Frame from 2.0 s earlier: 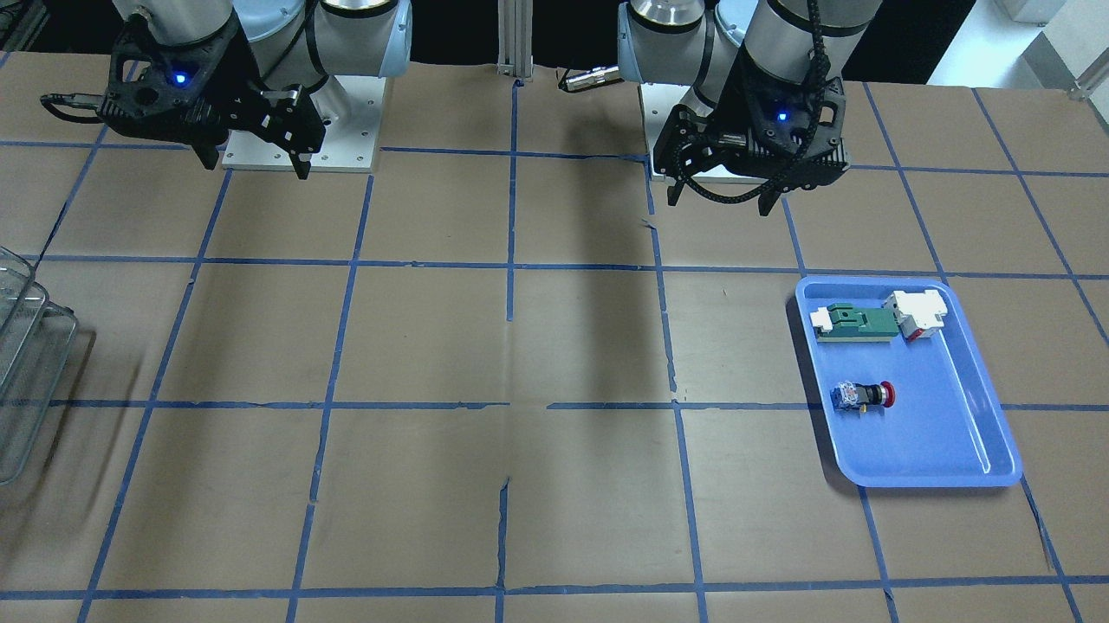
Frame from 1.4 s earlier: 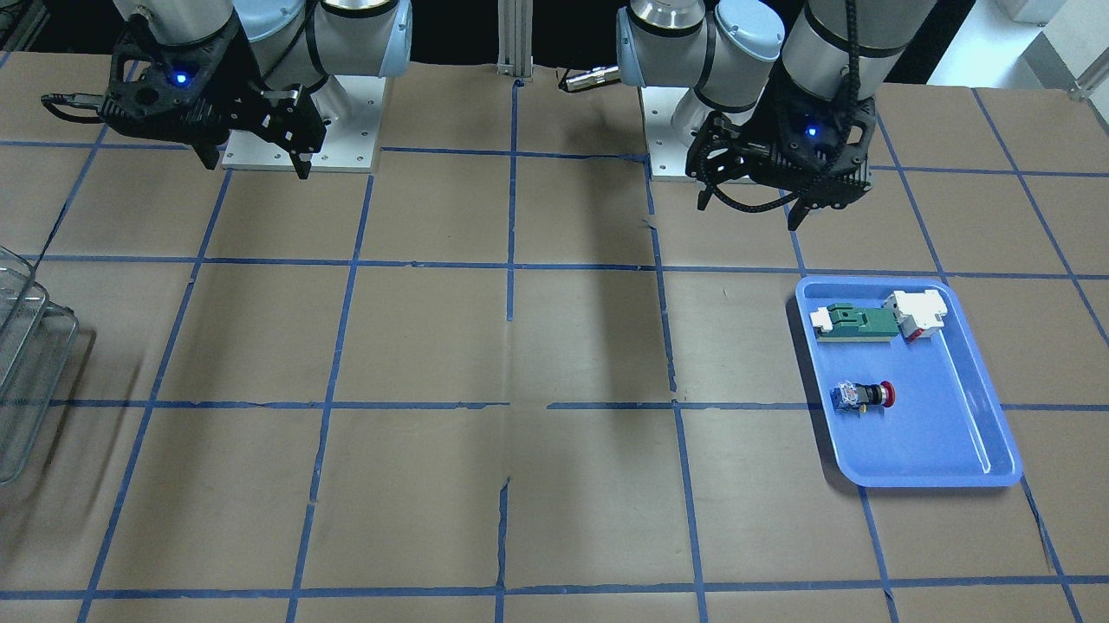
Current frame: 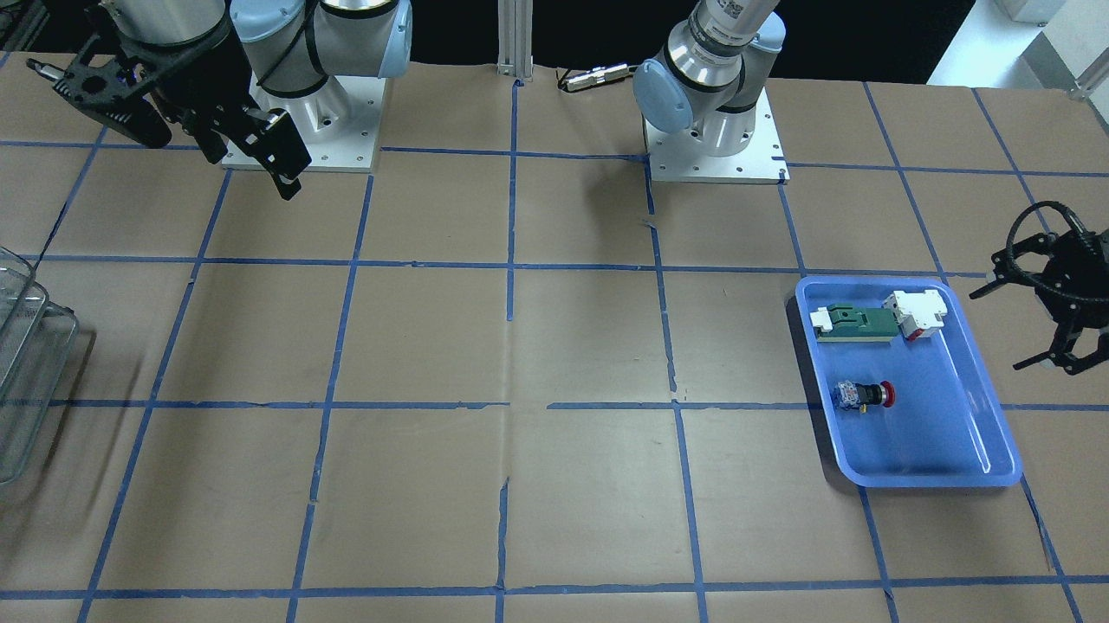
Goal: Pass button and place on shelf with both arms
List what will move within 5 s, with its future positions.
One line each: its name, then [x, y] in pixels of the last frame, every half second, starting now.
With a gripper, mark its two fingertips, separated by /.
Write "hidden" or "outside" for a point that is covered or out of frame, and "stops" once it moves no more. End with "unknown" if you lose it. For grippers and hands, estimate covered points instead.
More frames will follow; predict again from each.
red-capped push button: [863, 395] [863, 395] [863, 395] [855, 390] [843, 384] [832, 378] [718, 333] [587, 281] [527, 239] [499, 218] [498, 222]
robot's left gripper: [1012, 364]/[972, 300] [950, 414]/[929, 353] [899, 425]/[888, 368] [884, 420]/[877, 378] [884, 413]/[879, 388] [857, 398]/[852, 370] [742, 368]/[740, 336] [605, 306]/[607, 272] [537, 250]/[541, 216] [523, 247]/[524, 213] [523, 250]/[524, 216]
robot's right gripper: [288, 184]/[217, 146] [278, 197]/[230, 141] [278, 198]/[234, 139] [276, 193]/[244, 130] [287, 190]/[270, 124] [302, 190]/[294, 122] [309, 199]/[311, 130] [307, 211]/[314, 142] [327, 246]/[335, 173] [387, 240]/[394, 168] [413, 236]/[420, 165]

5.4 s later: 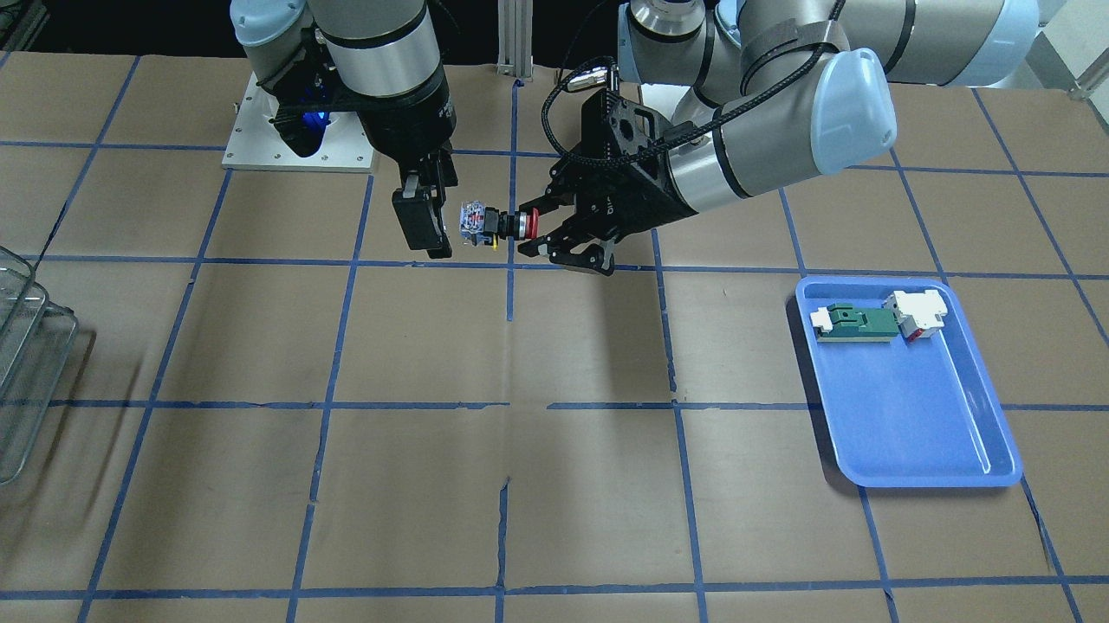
red-capped push button: [497, 225] [485, 211] [476, 200] [476, 198] [475, 196] [473, 195] [471, 193] [447, 197] [291, 231] [203, 251] hidden
robot's left gripper: [522, 247]/[522, 214] [505, 229]/[507, 196] [498, 223]/[500, 189] [497, 221]/[499, 187] [497, 219]/[499, 185] [497, 218]/[499, 184] [499, 216]/[501, 176] [529, 239]/[519, 159] [621, 222]/[579, 151] [699, 189]/[628, 146] [751, 184]/[668, 167]
robot's right gripper: [438, 246]/[442, 176] [454, 254]/[457, 183] [456, 248]/[458, 178] [451, 227]/[454, 157] [449, 220]/[451, 150] [452, 214]/[454, 161] [454, 204]/[455, 171] [441, 212]/[442, 179] [318, 256]/[314, 223] [129, 272]/[113, 240] outside

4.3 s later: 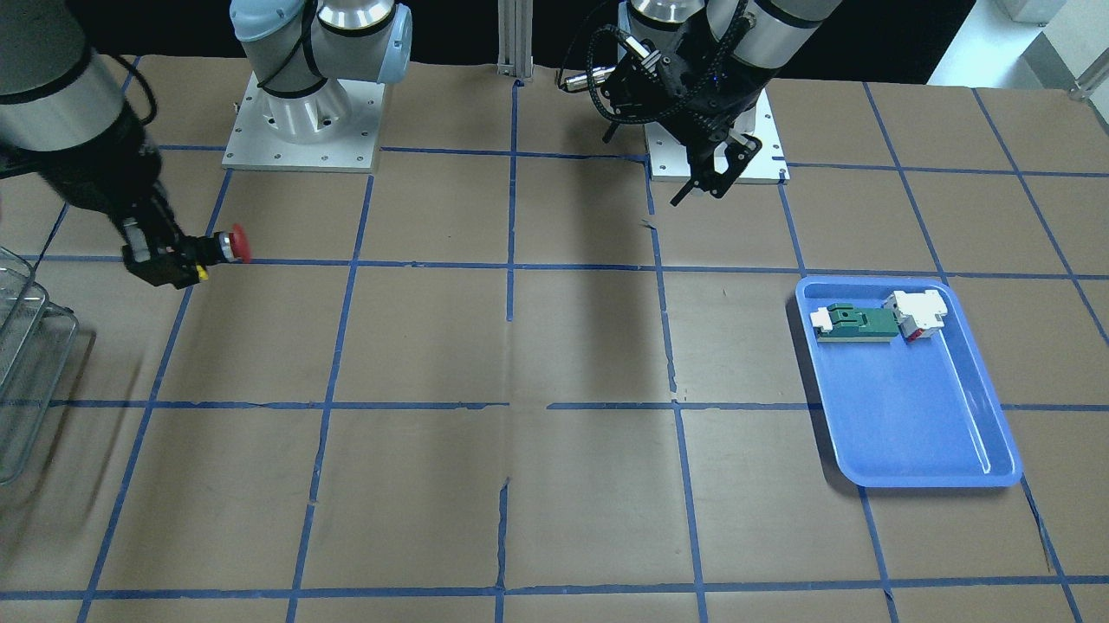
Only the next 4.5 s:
robot's left gripper: [670, 200]/[610, 143] [738, 183]/[658, 159] [760, 185]/[675, 171] [762, 190]/[677, 176] stops
robot's right gripper: [205, 272]/[194, 239] [45, 270]/[22, 243] outside outside outside outside [24, 265]/outside [236, 222]/[147, 200] [301, 183]/[214, 171] [314, 174]/[228, 167]

